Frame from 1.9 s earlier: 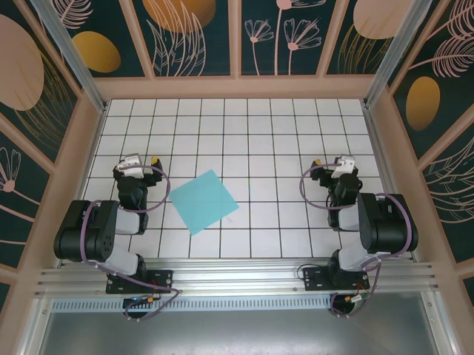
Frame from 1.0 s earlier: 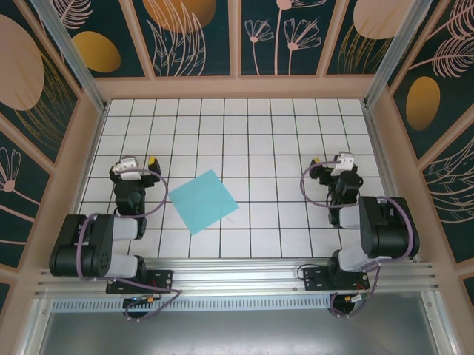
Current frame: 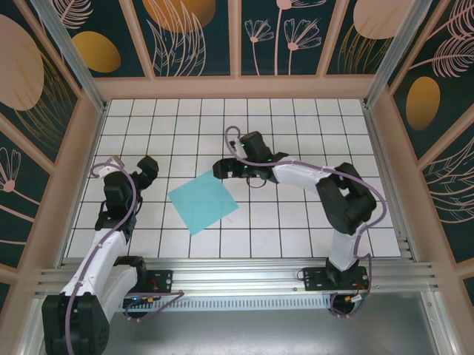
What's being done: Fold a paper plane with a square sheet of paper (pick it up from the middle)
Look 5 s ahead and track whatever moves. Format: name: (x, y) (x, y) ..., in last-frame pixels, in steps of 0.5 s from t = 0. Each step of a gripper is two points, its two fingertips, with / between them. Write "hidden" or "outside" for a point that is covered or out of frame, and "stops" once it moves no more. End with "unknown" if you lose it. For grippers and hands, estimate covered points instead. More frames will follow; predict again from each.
light blue paper sheet: (203, 202) (203, 202) (227, 197) (240, 196) (253, 195) (250, 192) stops
robot's left gripper: (132, 175)/(149, 159) (141, 188)/(156, 173) (156, 189)/(170, 176) (179, 189)/(194, 179) (181, 186)/(197, 177) (181, 185)/(197, 178) (186, 188)/(203, 180) stops
robot's right gripper: (216, 171)/(235, 169) (190, 186)/(207, 184) (217, 180)/(235, 181) (247, 173)/(264, 179) (232, 197)/(249, 200) (229, 192)/(247, 195) (241, 183)/(264, 186) (236, 185)/(260, 188) (238, 186)/(260, 188) stops

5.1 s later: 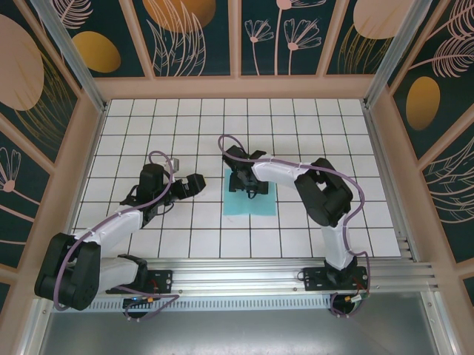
light blue paper sheet: (250, 192) (247, 192) (230, 175) (238, 192) (245, 192) stops
robot's left gripper: (187, 186)/(204, 181) (187, 186)/(204, 180) (185, 183)/(202, 176) (193, 181)/(209, 175) (208, 182)/(222, 178) (212, 181)/(224, 177) (212, 180)/(224, 177) (212, 180)/(224, 177) (213, 180)/(224, 177) (218, 182)/(224, 180) (232, 183)/(233, 183)
robot's right gripper: (238, 189)/(260, 190) (242, 189)/(253, 189) (228, 169)/(236, 171) (240, 185)/(252, 192) (250, 186)/(264, 193) (251, 189)/(267, 196) stops

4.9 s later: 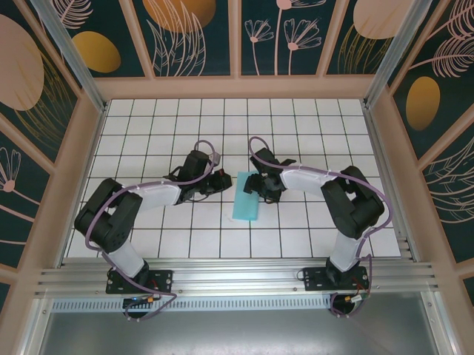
robot's left gripper: (231, 182)/(232, 182) (234, 183)/(234, 183) (238, 186)/(238, 186) (241, 188)/(241, 188) stops
robot's right gripper: (250, 192)/(268, 198) (251, 192)/(268, 198) (251, 193)/(268, 199) (251, 193)/(268, 199) (250, 192)/(268, 198) (252, 184)/(260, 188) (251, 197)/(254, 198) (250, 196)/(253, 198) (253, 207)/(256, 208) (250, 209)/(253, 210) (247, 215)/(250, 216)

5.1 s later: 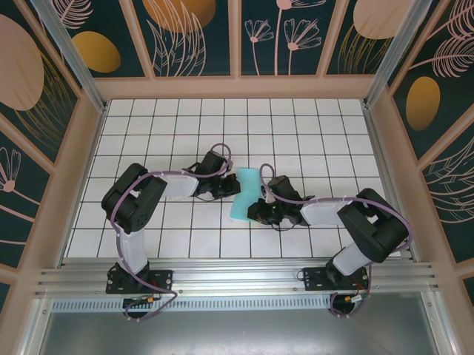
robot's right gripper: (247, 216)/(250, 217) (250, 214)/(253, 216) (254, 210)/(257, 212) (253, 192)/(256, 194) (254, 184)/(257, 186) (255, 184)/(258, 186) (252, 175)/(255, 177) (255, 174)/(258, 176) (256, 171)/(260, 173) stops

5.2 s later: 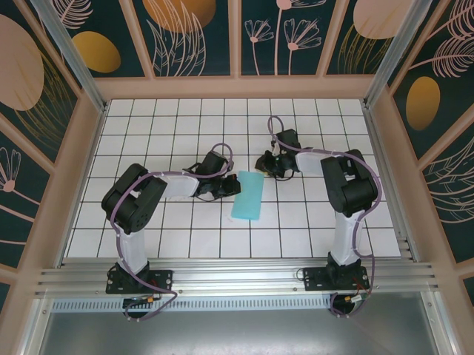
robot's left gripper: (239, 191)/(239, 190) (239, 191)/(239, 190) (239, 190)/(239, 190) (239, 190)/(239, 190) (239, 190)/(239, 190) (228, 185)/(235, 182) (228, 193)/(238, 189) (234, 193)/(241, 191) (240, 190)/(244, 188) (246, 186)/(251, 184) (246, 186)/(250, 184)
robot's right gripper: (257, 168)/(260, 170) (251, 179)/(255, 181) (252, 192)/(256, 194) (252, 204)/(256, 206) (251, 216)/(255, 218) (257, 200)/(264, 203) (258, 195)/(264, 199) (260, 199)/(267, 203) (258, 192)/(269, 195) (262, 202)/(274, 203) (248, 216)/(264, 209)

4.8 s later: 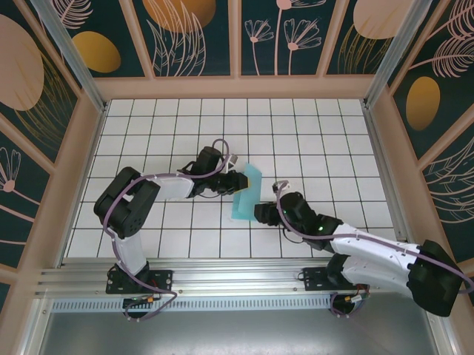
robot's left gripper: (246, 187)/(250, 185) (246, 186)/(249, 184) (245, 186)/(249, 184) (234, 181)/(243, 176) (215, 173)/(221, 170) (222, 195)/(224, 195) (229, 206)/(230, 205) (232, 212)/(233, 211) (235, 214)/(235, 213) (236, 211)/(236, 211) (237, 210)/(237, 209)
robot's right gripper: (257, 206)/(270, 204) (235, 221)/(251, 209) (239, 213)/(245, 208) (243, 206)/(243, 206) (240, 199)/(240, 199) (239, 211)/(240, 210) (242, 214)/(242, 214) (245, 213)/(245, 213) (247, 213)/(248, 213) (251, 210)/(252, 210) (259, 206)/(259, 206)

